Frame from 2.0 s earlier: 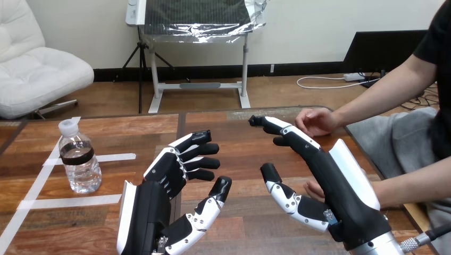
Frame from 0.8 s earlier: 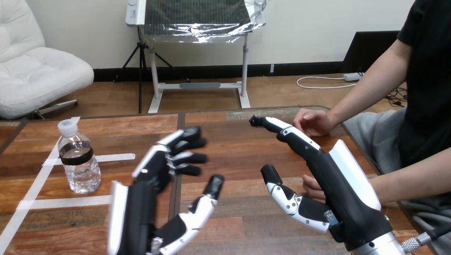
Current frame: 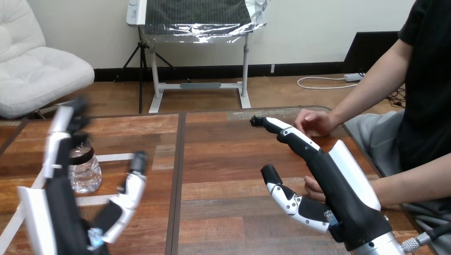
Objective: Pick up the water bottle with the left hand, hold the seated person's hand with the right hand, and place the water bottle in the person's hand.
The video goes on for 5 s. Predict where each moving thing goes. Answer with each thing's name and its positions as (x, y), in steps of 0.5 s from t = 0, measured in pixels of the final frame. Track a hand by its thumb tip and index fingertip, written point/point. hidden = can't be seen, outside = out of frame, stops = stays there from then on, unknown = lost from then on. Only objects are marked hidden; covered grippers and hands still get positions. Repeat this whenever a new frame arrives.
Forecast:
left robot hand: (140, 154)/(82, 101) (109, 139)/(20, 85) (92, 130)/(0, 84) (84, 129)/(0, 95) (99, 125)/(25, 95) (108, 127)/(44, 100) (114, 124)/(54, 100) (119, 121)/(61, 99) (123, 123)/(66, 102) (124, 124)/(71, 105) (124, 124)/(71, 104)
right robot hand: (266, 168)/(252, 121) (266, 168)/(252, 121) (266, 168)/(252, 121) (266, 168)/(252, 121) (266, 168)/(251, 120) (264, 169)/(249, 123) (264, 169)/(248, 125) (263, 166)/(245, 124) (262, 167)/(244, 128) (261, 171)/(243, 134) (261, 172)/(242, 136)

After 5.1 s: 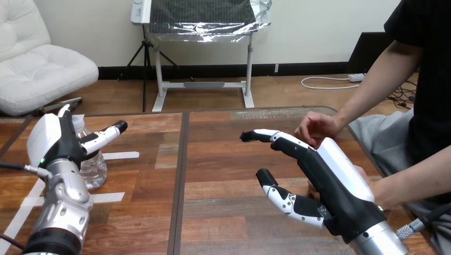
left robot hand: (124, 124)/(71, 104) (121, 125)/(67, 104) (117, 125)/(63, 104) (115, 125)/(61, 104) (116, 124)/(63, 104) (123, 134)/(75, 108) (128, 143)/(83, 109) (130, 146)/(85, 107) (133, 144)/(86, 105) stops
right robot hand: (261, 173)/(242, 137) (262, 173)/(242, 138) (262, 173)/(242, 139) (262, 174)/(242, 141) (262, 174)/(242, 145) (262, 173)/(242, 147) stops
human hand (farther from camera) on the left: (309, 116)/(307, 141) (309, 116)/(307, 141) (309, 116)/(307, 141) (309, 116)/(307, 141) (309, 116)/(307, 141) (309, 116)/(307, 141) (309, 116)/(307, 141) (309, 116)/(307, 141) (309, 117)/(307, 141) (308, 126)/(309, 142) (309, 131)/(309, 143)

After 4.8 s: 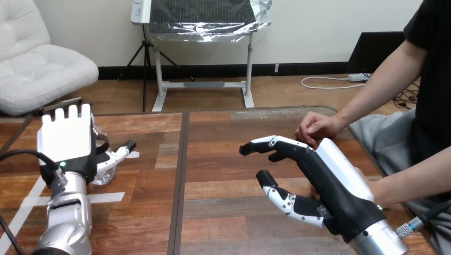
clear plastic water bottle: (94, 150) (94, 150) hidden hidden hidden hidden (101, 163) (101, 163) hidden hidden (101, 163)
left robot hand: (133, 144)/(87, 105) (134, 142)/(88, 105) (146, 149)/(103, 111) (158, 155)/(119, 118) (166, 162)/(130, 125) (161, 171)/(125, 135) (158, 174)/(122, 138) (161, 170)/(125, 133) (167, 172)/(134, 129) (157, 184)/(132, 134) (121, 211)/(114, 154)

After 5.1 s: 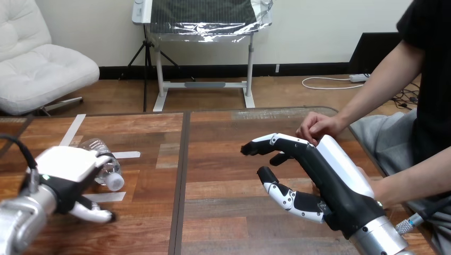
left robot hand: (113, 217)/(111, 158) (91, 213)/(108, 154) (85, 204)/(115, 147) (79, 204)/(115, 148) (73, 204)/(114, 149) (77, 201)/(119, 148) (84, 196)/(127, 144) (92, 192)/(136, 142) (94, 190)/(137, 141) (94, 189)/(127, 145) (95, 192)/(118, 159)
right robot hand: (263, 170)/(243, 150) (263, 170)/(243, 150) (263, 171)/(243, 151) (263, 171)/(243, 150) (262, 171)/(243, 150) (262, 172)/(243, 151) (262, 173)/(243, 151) (261, 173)/(242, 151) (262, 173)/(242, 150) (264, 177)/(245, 153) (273, 178)/(254, 152)

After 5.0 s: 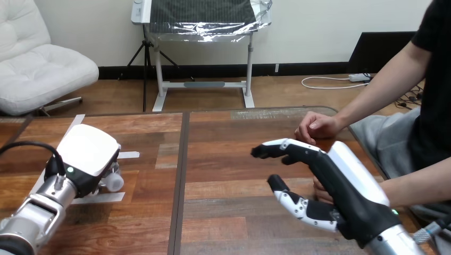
left robot hand: (95, 192)/(118, 159) (96, 193)/(115, 167) (102, 194)/(118, 169) (108, 194)/(123, 165) (113, 194)/(128, 167) (121, 197)/(130, 173) (134, 198)/(143, 174) (140, 191)/(151, 164) (144, 183)/(150, 152) (147, 176)/(145, 140) (150, 168)/(140, 128)
right robot hand: (273, 178)/(254, 152) (280, 180)/(261, 154) (282, 182)/(264, 155) (283, 182)/(264, 154) (283, 181)/(264, 154) (283, 182)/(264, 156) (281, 183)/(263, 158) (281, 183)/(262, 158) (279, 182)/(261, 157) (277, 180)/(259, 155) (276, 178)/(257, 154)

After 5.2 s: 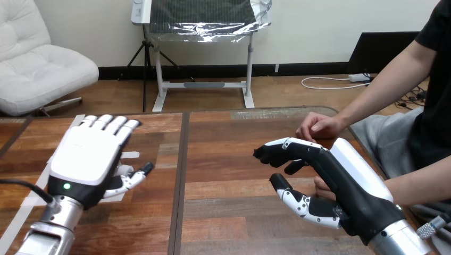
clear plastic water bottle: (94, 165) (95, 165) (96, 165) (97, 163) (95, 163) (98, 164) (101, 164) (106, 165) (112, 166) (117, 169) (120, 171)
left robot hand: (151, 166)/(138, 123) (137, 172)/(119, 130) (131, 181)/(107, 146) (131, 176)/(106, 145) (137, 172)/(110, 143) (144, 172)/(117, 143) (150, 173)/(125, 143) (157, 174)/(132, 144) (162, 177)/(138, 145) (167, 179)/(142, 147) (169, 182)/(145, 149)

